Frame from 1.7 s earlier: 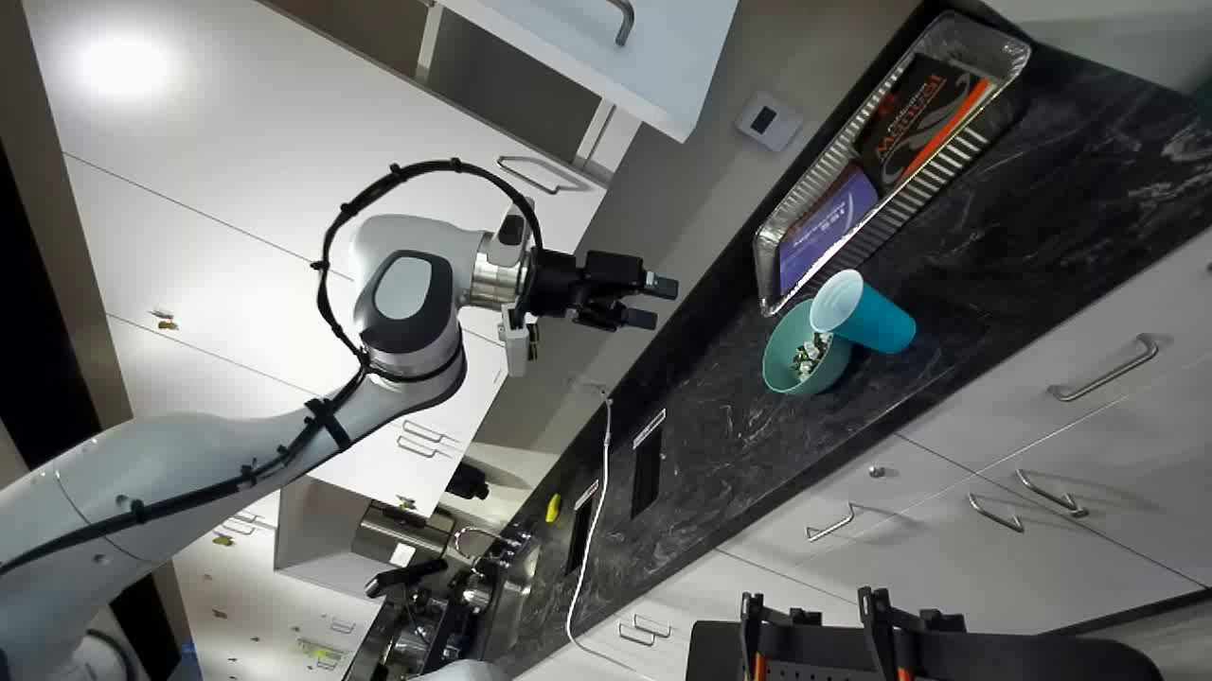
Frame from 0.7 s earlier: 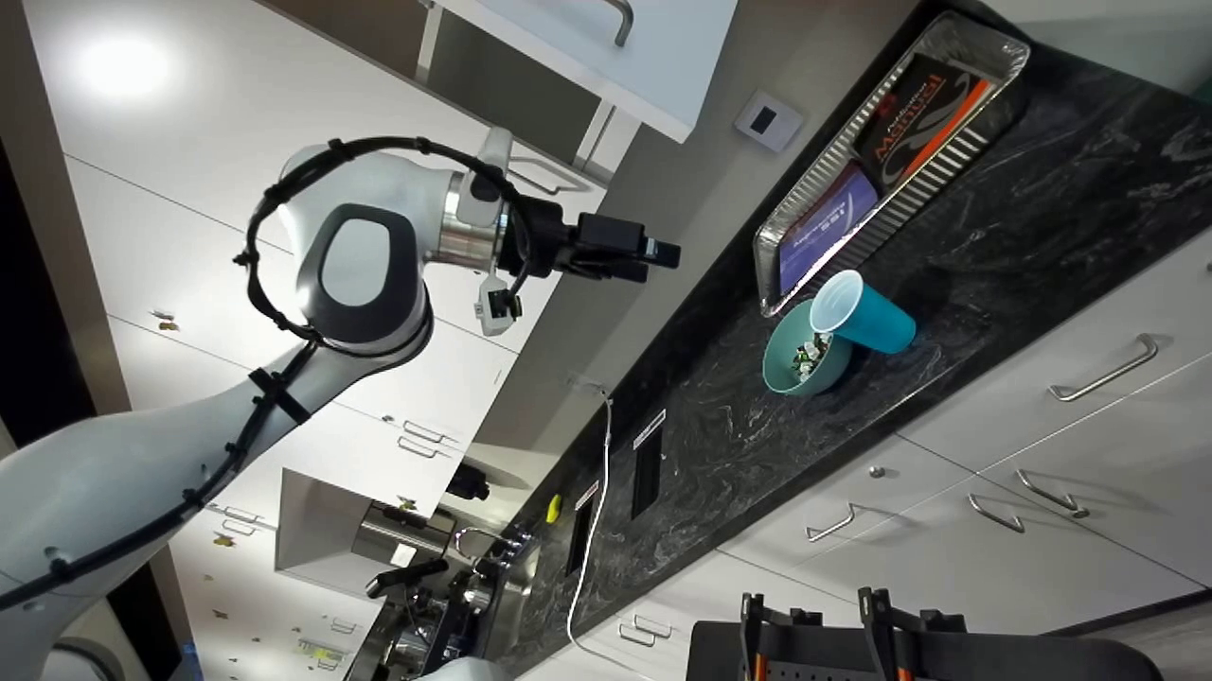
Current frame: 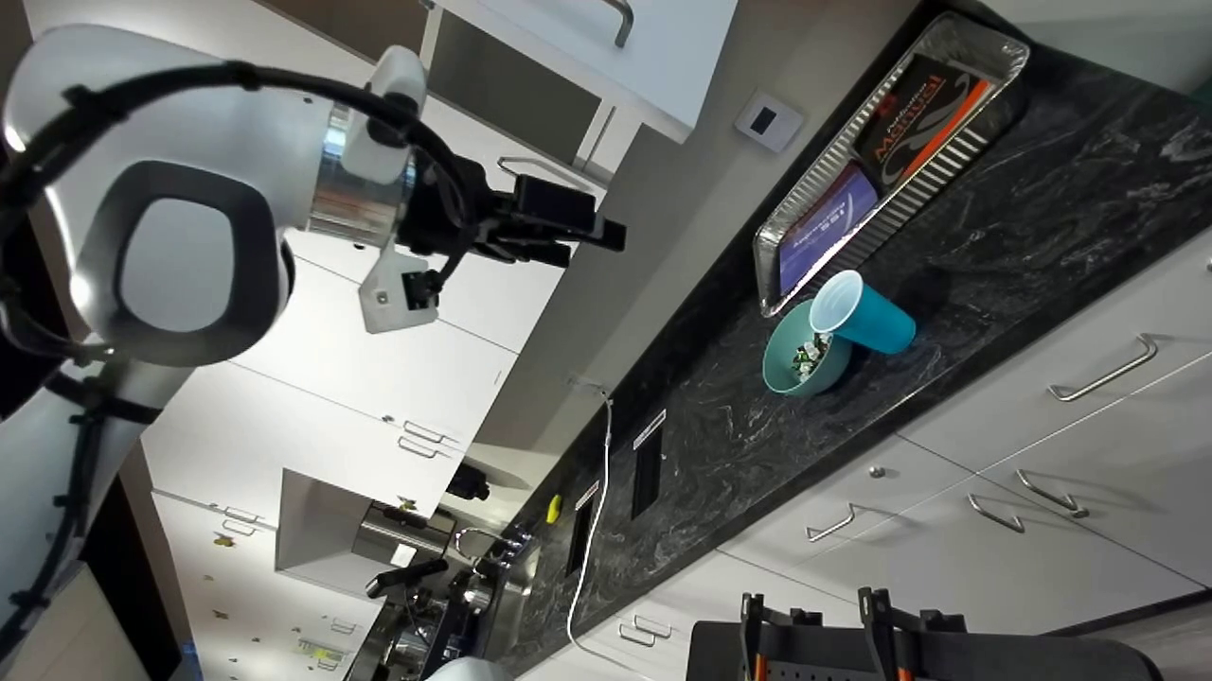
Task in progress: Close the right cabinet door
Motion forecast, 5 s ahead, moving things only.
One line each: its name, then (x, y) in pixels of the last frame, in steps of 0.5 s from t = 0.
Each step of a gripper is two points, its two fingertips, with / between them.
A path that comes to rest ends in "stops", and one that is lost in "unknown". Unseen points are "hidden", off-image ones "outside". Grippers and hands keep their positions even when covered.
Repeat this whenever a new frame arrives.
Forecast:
gripper: (622, 236)/(570, 255) (604, 193)/(543, 192) (624, 155)/(553, 134) (614, 117)/(525, 73) (610, 94)/(516, 36) (608, 83)/(512, 21) (625, 32)/outside (636, 13)/outside (636, 12)/outside (633, 11)/outside outside

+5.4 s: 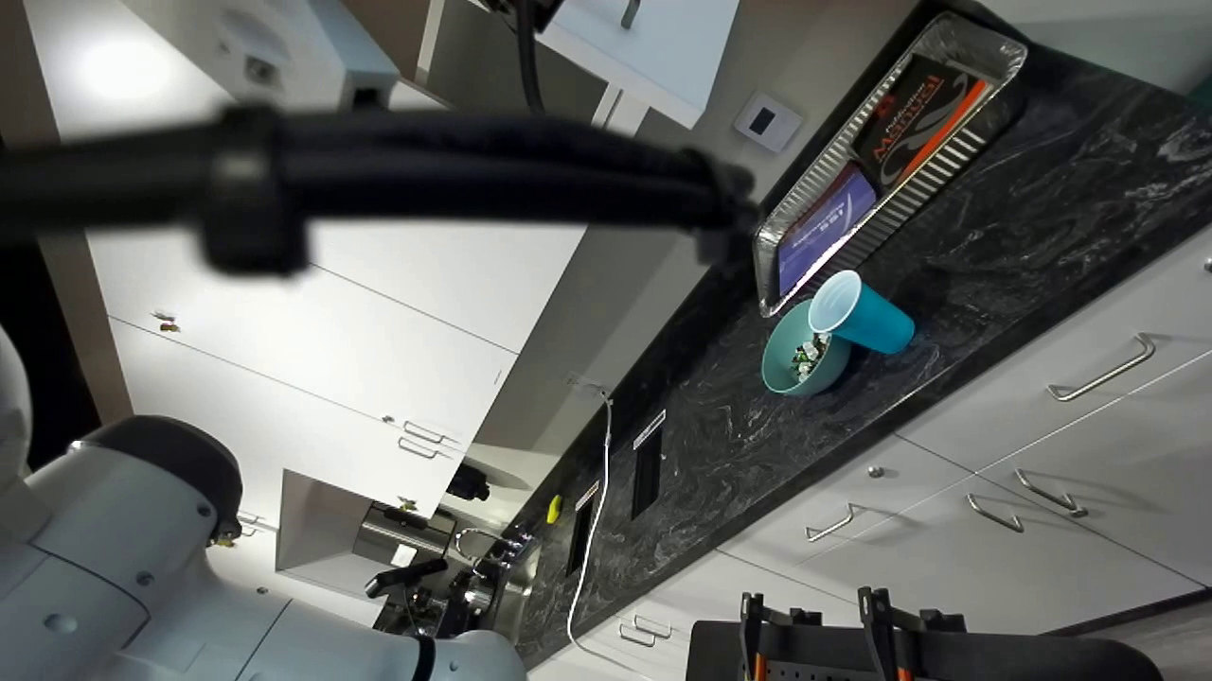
white cabinet door: (602, 38) (602, 38) (602, 38) (602, 38) (602, 38) (600, 39) (587, 44) (560, 52) (537, 57) (515, 62) (502, 67)
gripper: (524, 9)/(523, 8) (533, 2)/(532, 1) outside outside outside outside (574, 48)/(574, 47) (553, 87)/(552, 86) (535, 132)/(534, 132) (539, 161)/(539, 161) (547, 171)/(546, 171)

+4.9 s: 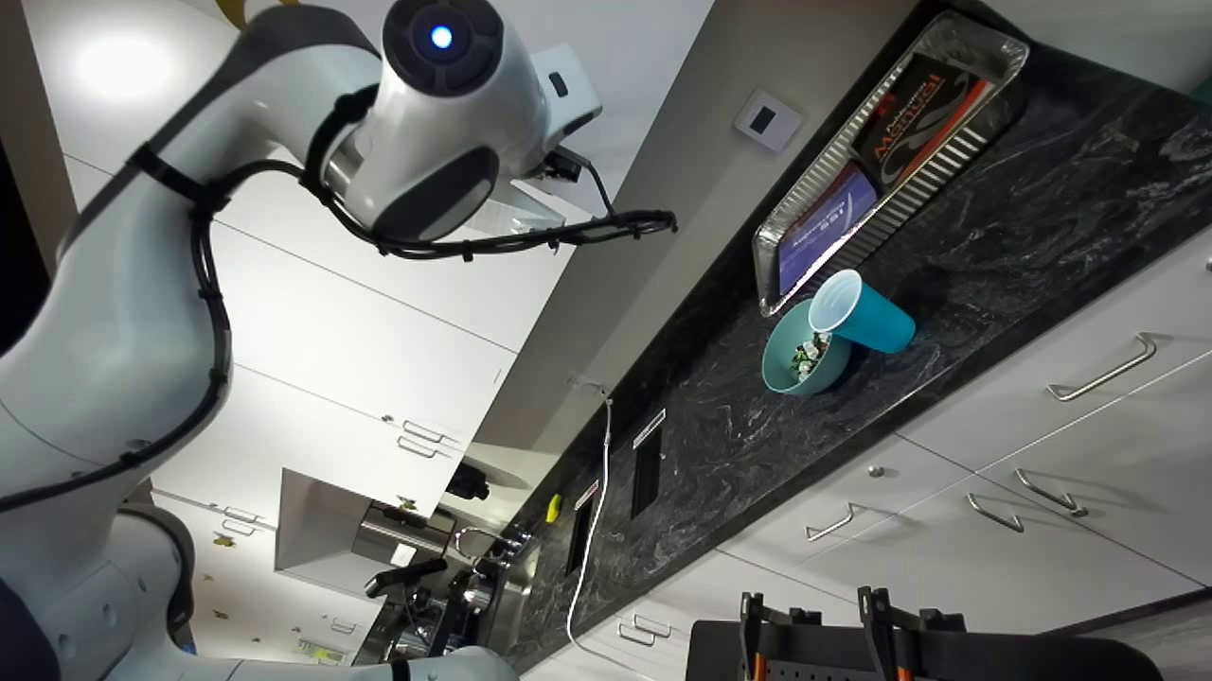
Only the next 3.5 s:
gripper: (543, 171)/(542, 171) (553, 169)/(552, 169) (546, 171)/(545, 171) (555, 166)/(554, 166) (561, 157)/(560, 158) (566, 156)/(565, 156) (598, 185)/(598, 185) (664, 189)/(664, 189)

